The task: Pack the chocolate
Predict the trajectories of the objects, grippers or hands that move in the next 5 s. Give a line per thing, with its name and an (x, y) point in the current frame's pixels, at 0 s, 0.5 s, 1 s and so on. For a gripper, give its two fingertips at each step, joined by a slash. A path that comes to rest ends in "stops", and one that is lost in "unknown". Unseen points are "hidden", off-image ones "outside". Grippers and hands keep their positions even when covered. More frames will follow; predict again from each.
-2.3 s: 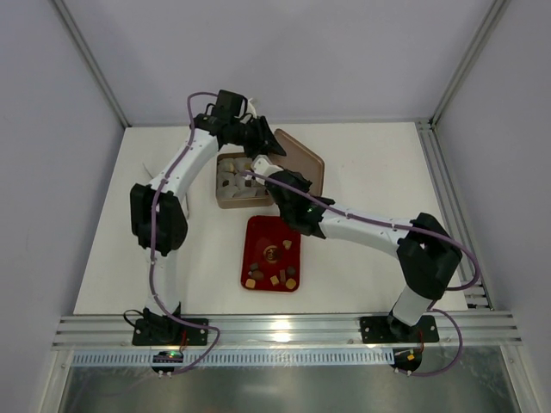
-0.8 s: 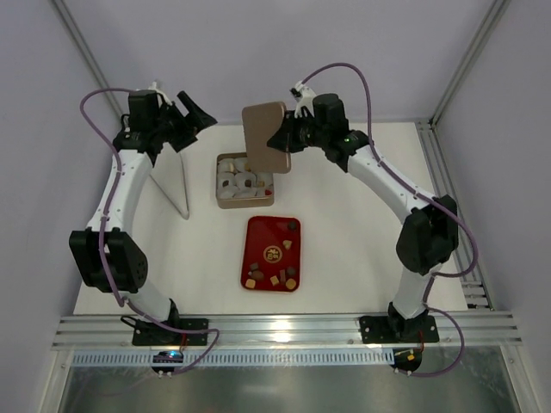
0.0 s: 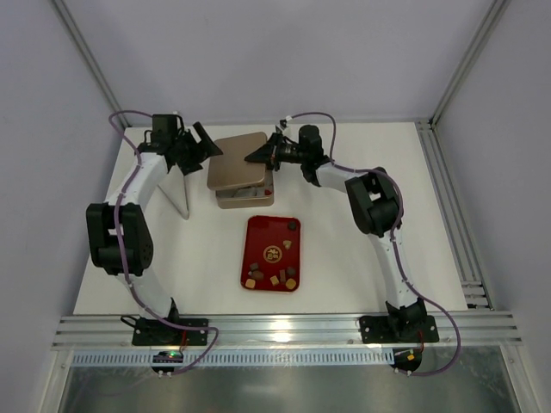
gold tin lid: (238, 161) (240, 164) (242, 167) (244, 169) (246, 171) (246, 173) (247, 173) (250, 174) (253, 174) stops
robot's left gripper: (204, 165)/(221, 152) (209, 173)/(225, 160) (215, 176)/(231, 165) (218, 177)/(233, 166) (219, 182)/(235, 171) (220, 182)/(235, 172) (220, 182)/(237, 172) (222, 175)/(238, 166) (221, 178)/(239, 168) (221, 178)/(240, 168) (224, 194)/(243, 183)
robot's right gripper: (245, 160)/(245, 161) (248, 162)/(248, 163) (249, 165)/(250, 166) (250, 165)/(251, 167) (254, 168)/(255, 172) (261, 169)/(263, 173) (271, 167)/(272, 172) (275, 166)/(278, 172) (276, 166)/(281, 171) (282, 164)/(287, 170) (282, 163)/(289, 171)

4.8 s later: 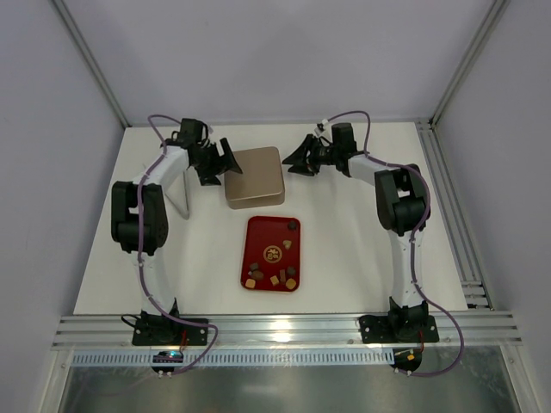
robot's left gripper: (223, 182)/(242, 172) (226, 197)/(244, 185) (230, 197)/(247, 184) (230, 196)/(247, 182) (230, 190)/(246, 176) (225, 182)/(243, 170) (218, 179)/(237, 168) (216, 172)/(235, 161) (218, 168)/(237, 158) stops
robot's right gripper: (283, 163)/(288, 169) (278, 162)/(287, 171) (274, 164)/(283, 171) (274, 165)/(283, 172) (275, 168)/(285, 175) (275, 175)/(285, 181) (276, 177)/(286, 182) (276, 179)/(287, 185) (273, 174)/(286, 181) (270, 164)/(284, 174) (269, 151)/(282, 162)

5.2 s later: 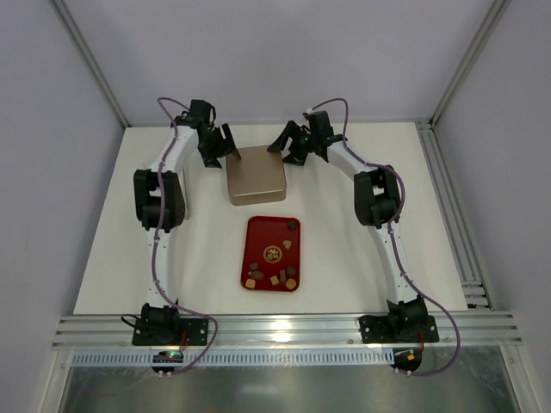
robot's left gripper: (224, 167)/(240, 159) (230, 169)/(244, 162) (231, 169)/(246, 164) (232, 170)/(249, 167) (230, 172)/(250, 169) (234, 173)/(255, 171) stops
robot's right gripper: (268, 149)/(281, 160) (269, 147)/(281, 156) (271, 151)/(282, 159) (273, 173)/(286, 180) (270, 181)/(282, 188) (276, 153)/(289, 162) (277, 161)/(289, 170) (280, 156)/(288, 162) (282, 161)/(289, 165) (281, 161)/(287, 165) (280, 166)/(286, 170)

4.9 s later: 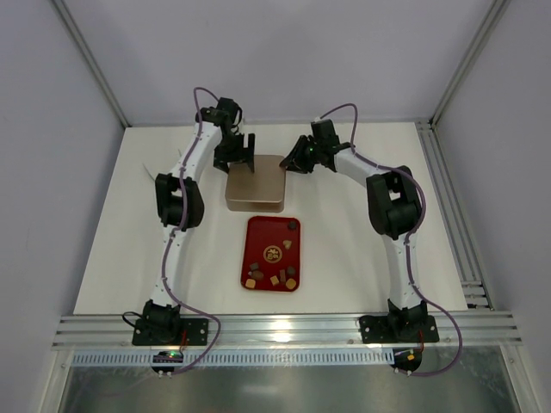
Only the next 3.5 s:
gold tin lid: (256, 179) (260, 180) (268, 181) stops
gold chocolate tin base: (256, 184) (260, 185) (268, 186) stops
robot's left gripper: (233, 174)/(254, 172) (233, 178)/(253, 174) (239, 186)/(256, 177) (240, 184)/(253, 175) (237, 178)/(253, 168) (223, 169)/(243, 161) (207, 170)/(231, 163) (192, 203)/(217, 199)
robot's right gripper: (281, 166)/(286, 169) (277, 163)/(284, 167) (274, 158)/(287, 164) (275, 157)/(288, 163) (275, 159)/(289, 166) (285, 138)/(302, 147) (314, 140)/(336, 147) (341, 181)/(366, 187)

